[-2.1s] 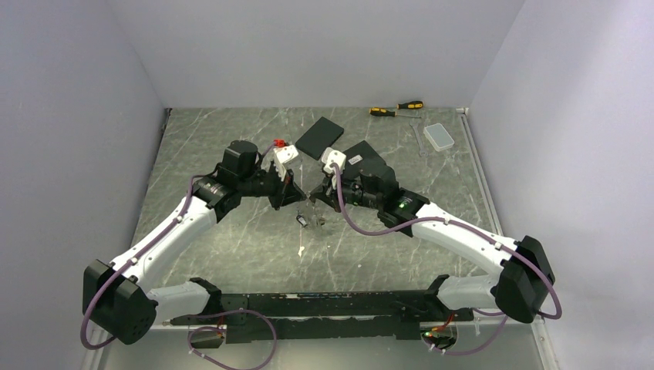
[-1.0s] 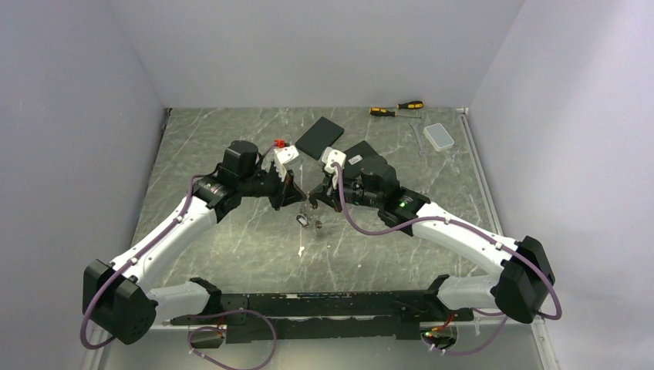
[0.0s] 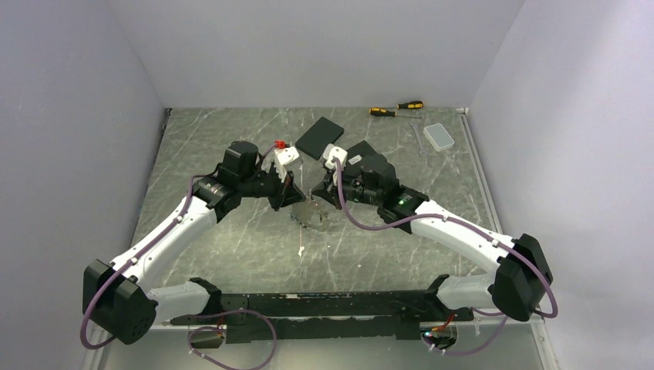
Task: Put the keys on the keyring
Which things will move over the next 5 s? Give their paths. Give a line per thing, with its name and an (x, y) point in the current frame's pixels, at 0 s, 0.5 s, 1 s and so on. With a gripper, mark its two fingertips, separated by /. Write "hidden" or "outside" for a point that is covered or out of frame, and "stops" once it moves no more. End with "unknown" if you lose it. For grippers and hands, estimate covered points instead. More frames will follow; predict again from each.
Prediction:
robot's right gripper: (313, 190)/(313, 190) (312, 192)/(312, 191) (313, 191)/(313, 191) (313, 190)/(314, 190) (314, 191)/(318, 185) (315, 200)/(318, 190) (313, 205)/(314, 196) (319, 198)/(321, 188) (313, 202)/(315, 194) stops

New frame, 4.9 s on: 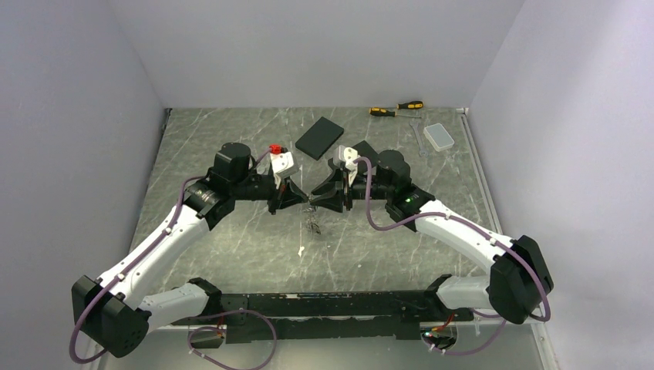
large flat metal keyring with tagged keys: (311, 217) (302, 215) (312, 218) (314, 220) (312, 220) (312, 220) (310, 221) (311, 220) (318, 237) (326, 245) (327, 245)
robot's right gripper: (311, 201)/(312, 192) (311, 198)/(312, 196) (311, 200)/(312, 191) (311, 201)/(312, 192) (312, 202)/(313, 196) (312, 202)/(312, 196) (312, 199)/(312, 199) (314, 199)/(314, 199) (315, 200)/(315, 200) (318, 196)/(318, 196) (340, 207)/(351, 199)

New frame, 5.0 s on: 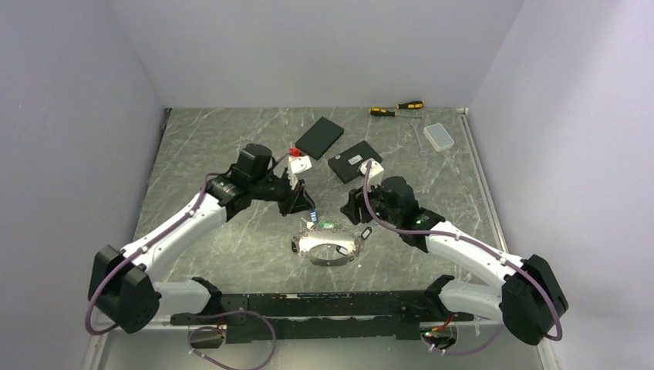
large flat metal keyring with tagged keys: (327, 245) (327, 245) (327, 245) (326, 241) (324, 233) (325, 226) (313, 218) (316, 210) (304, 223) stops
robot's right gripper: (342, 208)/(353, 201) (351, 229)/(361, 224) (351, 234)/(358, 231) (354, 236)/(357, 235) (353, 233)/(353, 232) (341, 215)/(342, 215) (326, 199)/(326, 199) (317, 194)/(317, 194) (312, 200)/(312, 200) stops

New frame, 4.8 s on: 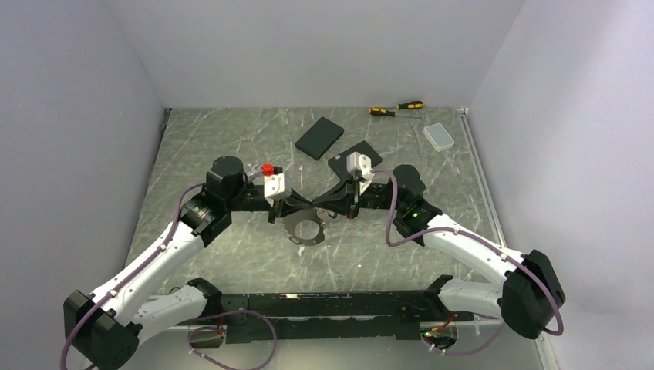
robot's right gripper: (312, 202)/(312, 202) (309, 203)/(309, 203) (308, 203)/(308, 203) (309, 206)/(310, 194) (312, 204)/(314, 195) (313, 210)/(314, 202) (314, 211)/(316, 202) (309, 219)/(311, 211) (306, 224)/(308, 214) (307, 218)/(308, 217) (312, 217)/(312, 216)

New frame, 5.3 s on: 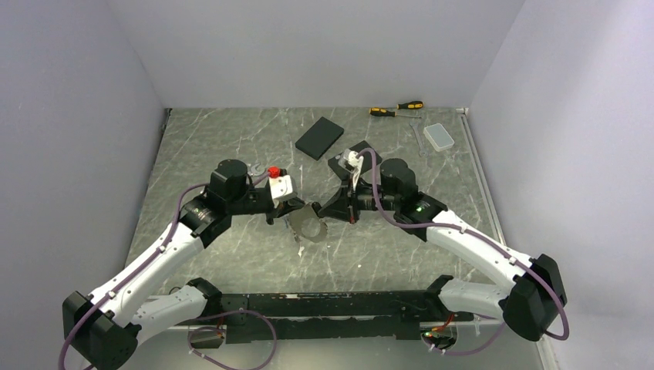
robot's right gripper: (319, 211)/(319, 210) (320, 201)/(320, 201) (326, 197)/(327, 197) (327, 190)/(334, 187) (319, 209)/(321, 198) (314, 201)/(315, 192) (309, 207)/(309, 198) (308, 205)/(309, 200) (308, 205)/(308, 205) (312, 205)/(312, 205) (315, 214)/(315, 214)

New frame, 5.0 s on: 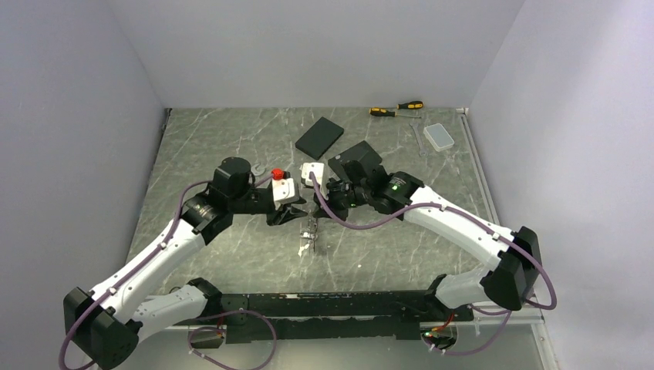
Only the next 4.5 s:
robot's right gripper: (314, 214)/(314, 214) (314, 211)/(314, 211) (313, 208)/(313, 208) (314, 210)/(314, 210) (314, 214)/(315, 205) (321, 207)/(324, 193) (315, 209)/(316, 199) stops

